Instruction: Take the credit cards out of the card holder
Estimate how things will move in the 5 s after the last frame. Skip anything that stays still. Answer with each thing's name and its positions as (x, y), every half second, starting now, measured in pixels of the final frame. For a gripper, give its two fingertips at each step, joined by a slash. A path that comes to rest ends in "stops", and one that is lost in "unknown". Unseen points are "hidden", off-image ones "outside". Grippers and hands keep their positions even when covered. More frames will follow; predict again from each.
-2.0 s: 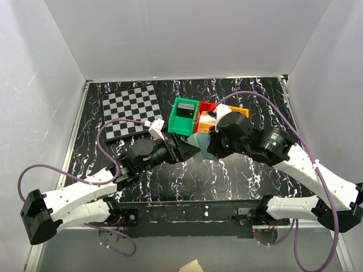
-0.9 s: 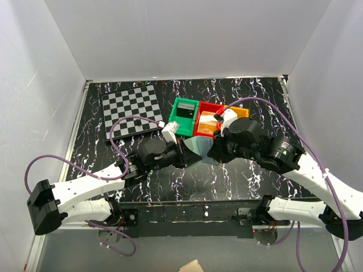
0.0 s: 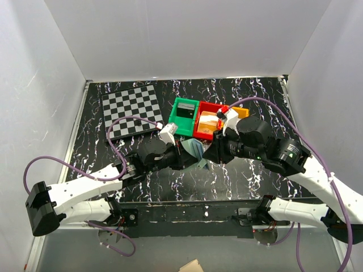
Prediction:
pale green card holder with blue sleeves: (195, 154) (195, 153) (195, 153) (196, 153) (196, 154) (197, 156) (197, 156) (197, 157) (197, 159) (197, 161) (198, 162)
robot's left gripper: (196, 159)/(197, 159) (196, 158)/(197, 158) (195, 158)/(196, 158) (195, 158)/(196, 158) (195, 159)/(196, 159) (191, 158)/(201, 159) (192, 156)/(200, 158) (192, 156)/(201, 157) (189, 154)/(196, 155) (188, 155)/(194, 156) (187, 157)/(195, 158)

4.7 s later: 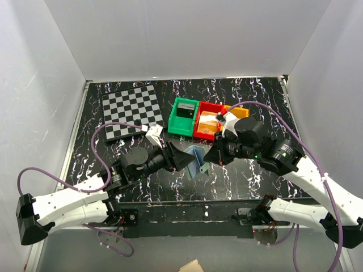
robot's left gripper: (188, 155)/(195, 156) (188, 157)/(195, 158) (191, 157)/(195, 158) (192, 158)/(194, 159) (192, 159)/(193, 159) (197, 160)/(198, 160) (197, 160)/(198, 161) (197, 161)/(198, 162) (197, 161)/(198, 161) (196, 160)/(197, 160) (192, 159)/(202, 163)

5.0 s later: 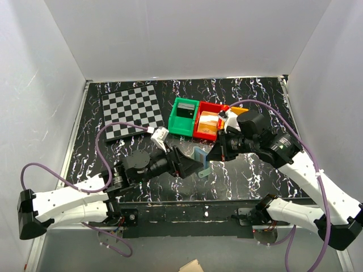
pale green card holder with blue sleeves: (201, 161) (203, 161) (202, 162) (199, 164) (197, 165) (193, 172) (191, 175) stops
black credit card: hidden hidden hidden (197, 164) (195, 165) (190, 172) (187, 174) stops
robot's left gripper: (192, 159)/(203, 163) (197, 160)/(206, 162) (195, 158)/(199, 159) (192, 159)/(193, 159) (190, 160)/(191, 160) (184, 169)/(185, 169) (178, 171)/(179, 171) stops
robot's right gripper: (206, 157)/(206, 157) (211, 157)/(211, 157) (209, 158)/(209, 158) (208, 160)/(208, 160) (206, 160)/(206, 160) (205, 165)/(205, 165) (202, 168)/(202, 168) (203, 168)/(203, 168) (207, 170)/(209, 170) (207, 156)/(211, 155) (192, 169)/(193, 169)

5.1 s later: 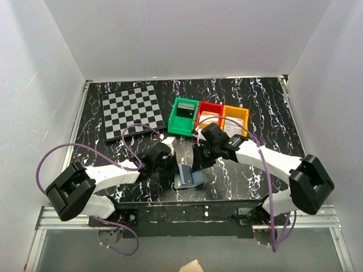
robot's left gripper: (178, 171)/(179, 171) (172, 171)/(182, 173) (171, 161)/(180, 162) (185, 170)/(188, 170) (186, 169)/(190, 169) (181, 163)/(187, 163) (178, 169)/(183, 169) (177, 179)/(181, 178) (177, 179)/(181, 179) (179, 174)/(182, 174) (176, 171)/(182, 171)
robot's right gripper: (192, 170)/(193, 170) (193, 177)/(193, 177) (193, 178)/(194, 178) (197, 178)/(199, 178) (198, 182)/(200, 182) (197, 182)/(200, 182) (192, 170)/(196, 169) (192, 171)/(197, 170) (192, 174)/(196, 174) (194, 174)/(199, 174) (196, 172)/(201, 173)

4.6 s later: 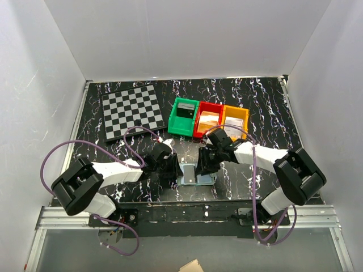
robot's left gripper: (178, 174)/(182, 174) (176, 170)/(182, 169) (182, 172)/(185, 172) (182, 172)/(185, 172) (183, 172)/(185, 172) stops

